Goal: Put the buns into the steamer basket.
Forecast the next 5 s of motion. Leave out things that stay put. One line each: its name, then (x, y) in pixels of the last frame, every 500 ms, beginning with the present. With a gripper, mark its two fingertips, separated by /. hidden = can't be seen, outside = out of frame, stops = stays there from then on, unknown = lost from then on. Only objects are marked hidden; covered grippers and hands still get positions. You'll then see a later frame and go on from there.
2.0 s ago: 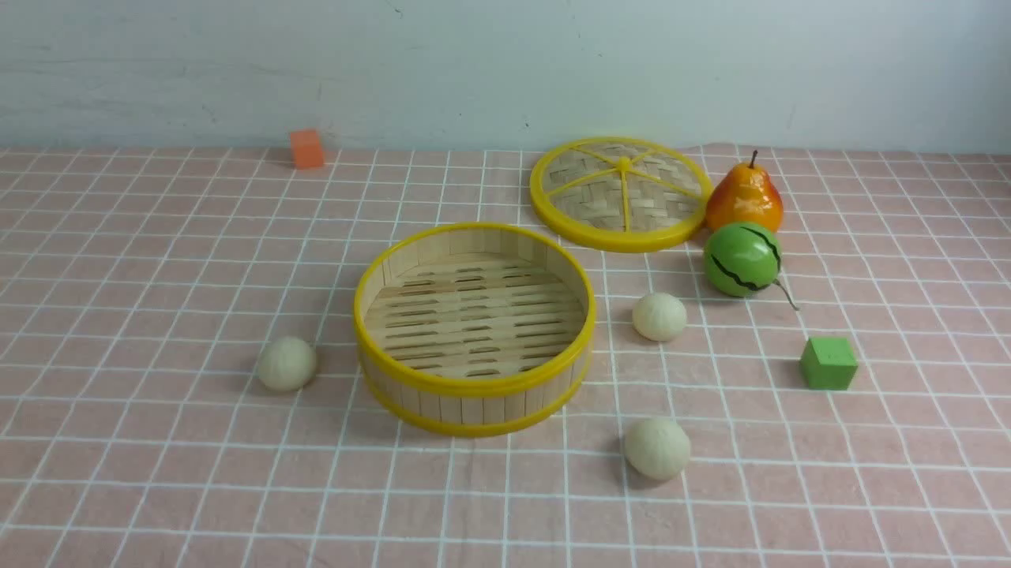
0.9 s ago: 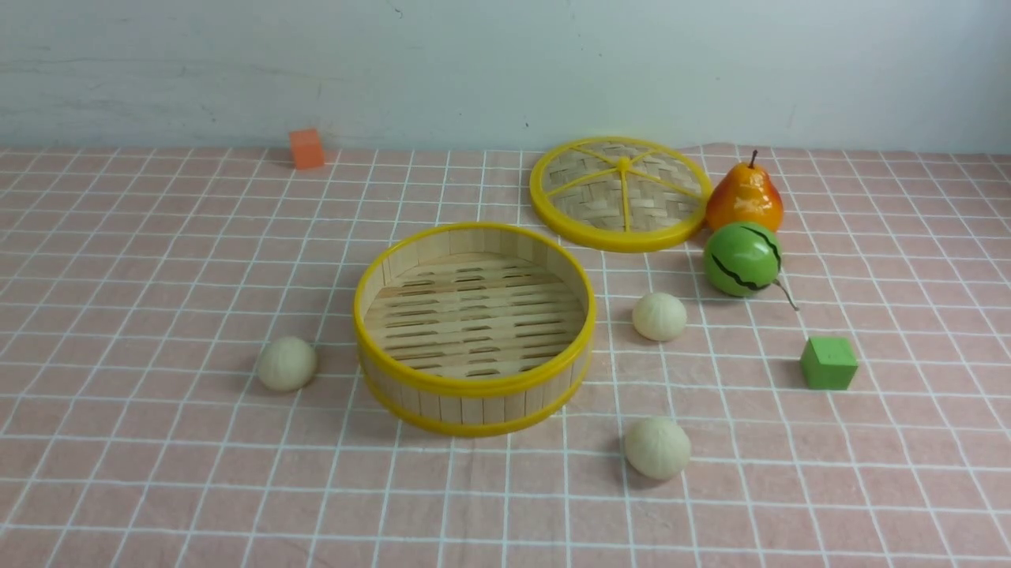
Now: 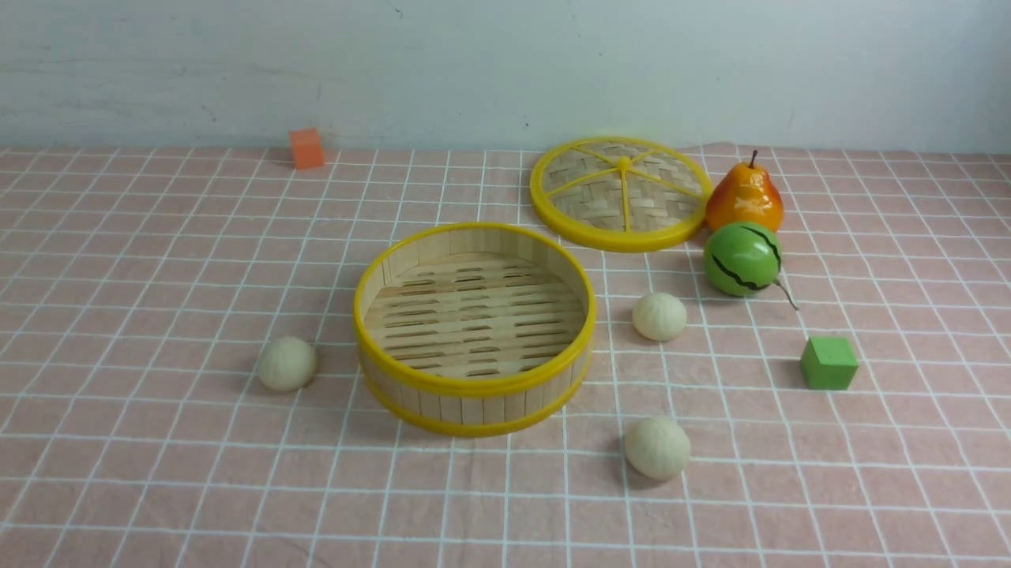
white bun: (286, 363) (286, 363) (286, 363) (286, 363) (324, 322) (371, 272) (403, 320) stops
white bun: (659, 316) (659, 316) (659, 316) (659, 316) (659, 316) (659, 316) (659, 316) (659, 316) (659, 316) (661, 318) (626, 320)
robot's left gripper: outside outside (138, 249)/(138, 249) (283, 296)/(284, 296) (270, 353)/(319, 348) (295, 281)/(296, 281) (410, 307)/(423, 308) (364, 197)/(430, 194) (208, 175)/(213, 175) outside (35, 437)/(35, 437)
robot's right gripper: outside outside outside (863, 455)/(867, 454) (843, 445)/(848, 444) (836, 442)/(842, 441) (832, 440)/(841, 439) (798, 431)/(833, 424) (660, 281)/(701, 267) (645, 317)/(682, 305) (649, 263)/(652, 262)

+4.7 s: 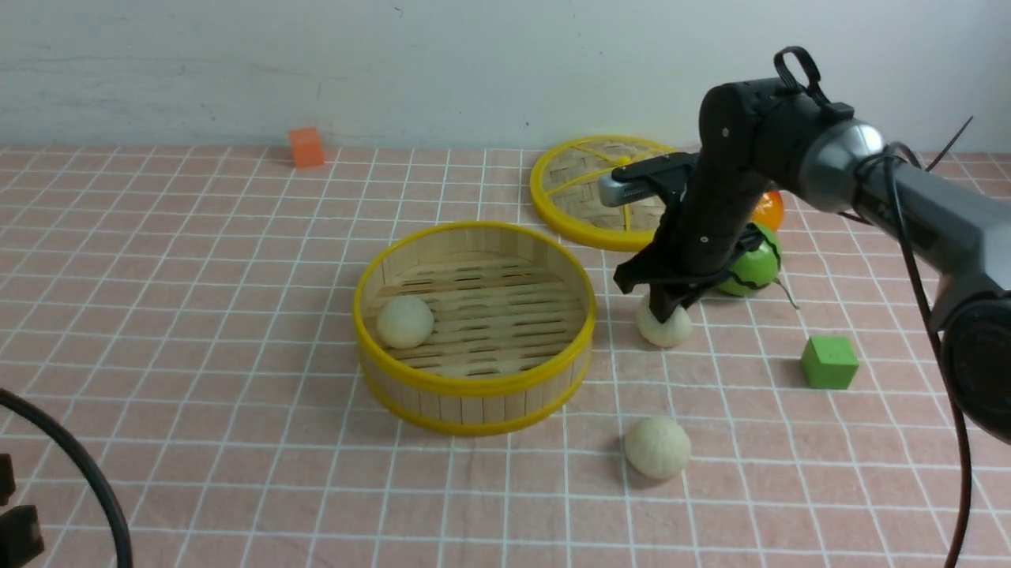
white bun: (663, 320) (601, 320) (538, 319) (488, 318) stops
white bun: (657, 448) (657, 448) (657, 448) (657, 448) (657, 449) (651, 427) (618, 333) (582, 309) (545, 286) (557, 311) (558, 311)
robot's left gripper: outside (51, 439)/(51, 439) (57, 436)/(57, 436) (57, 445)/(57, 445) (19, 460)/(19, 460) (11, 435)/(12, 435) (12, 430)/(12, 430) (8, 437)/(9, 437) (7, 439)/(9, 438) (6, 440)/(9, 439) outside
robot's right gripper: (657, 318)/(674, 312) (587, 213)/(590, 211) (483, 312)/(489, 308) (462, 254)/(522, 221) (635, 387)/(687, 357) (641, 456)/(670, 439) (585, 271)/(588, 269) (540, 314)/(546, 310) (524, 271)/(557, 252) (517, 292)/(550, 274) (527, 273)/(554, 258)

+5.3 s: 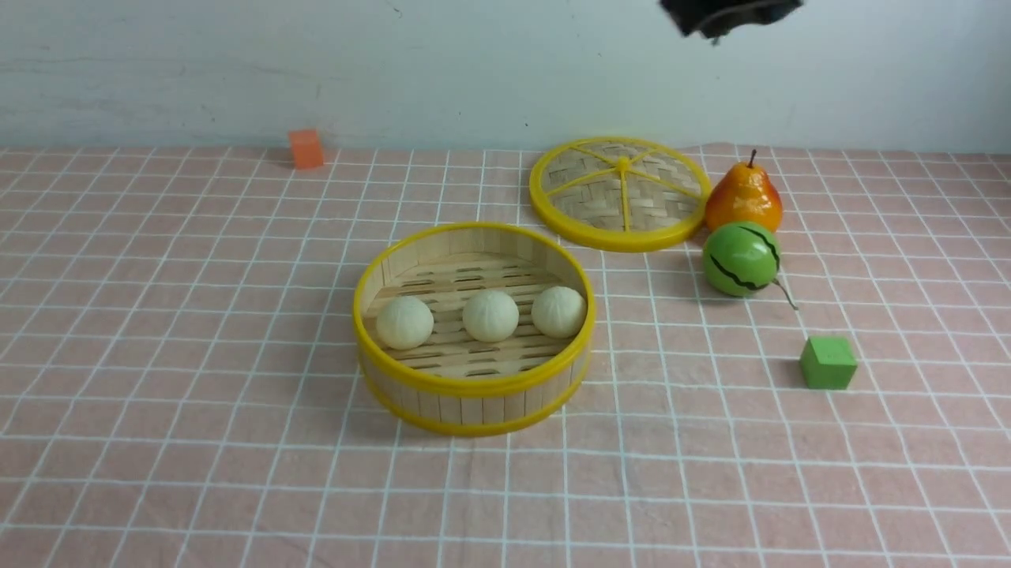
robot's right gripper: (723, 5)/(727, 3) (943, 102)/(945, 101) (982, 472)/(985, 470) (954, 528)/(958, 525) outside outside stops

